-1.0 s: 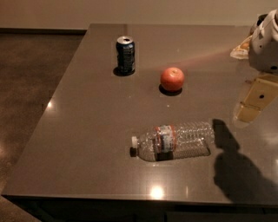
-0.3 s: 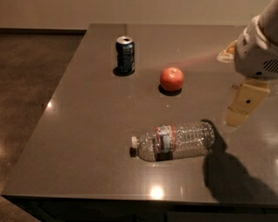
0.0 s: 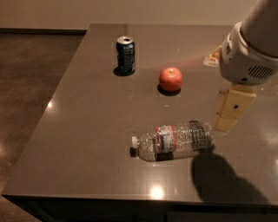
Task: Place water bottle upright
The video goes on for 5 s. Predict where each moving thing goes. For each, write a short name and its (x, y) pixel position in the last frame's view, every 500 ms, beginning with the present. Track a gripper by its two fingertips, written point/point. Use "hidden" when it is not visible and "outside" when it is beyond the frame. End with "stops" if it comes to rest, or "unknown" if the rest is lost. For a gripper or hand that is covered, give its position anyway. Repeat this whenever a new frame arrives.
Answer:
clear plastic water bottle: (174, 137) (174, 137) (174, 137) (174, 137) (174, 137) (175, 137) (176, 137) (181, 124) (183, 105) (180, 93) (174, 87)
robot gripper with yellow fingers: (218, 135)/(205, 62) (199, 153)/(181, 78) (182, 168)/(159, 95) (176, 173)/(155, 104) (175, 174)/(157, 110) (172, 168)/(161, 116) (169, 154)/(162, 123) (170, 138)/(168, 110) (169, 116)/(170, 89) (164, 102)/(168, 77) (158, 94)/(165, 72)

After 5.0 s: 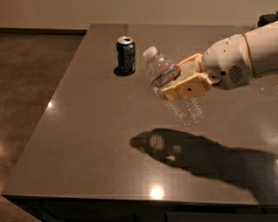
clear plastic water bottle: (174, 87) (171, 89) (170, 93) (169, 99) (169, 102) (167, 105) (165, 109) (164, 110) (162, 111) (143, 132) (87, 194)
robot gripper with yellow fingers: (158, 94)/(165, 72) (156, 95)/(164, 74) (155, 100)/(165, 78) (154, 104)/(165, 82) (154, 107)/(167, 85) (152, 109)/(166, 87) (151, 112)/(165, 91) (149, 114)/(163, 92) (148, 115)/(162, 94) (149, 124)/(164, 89) (152, 145)/(171, 81)

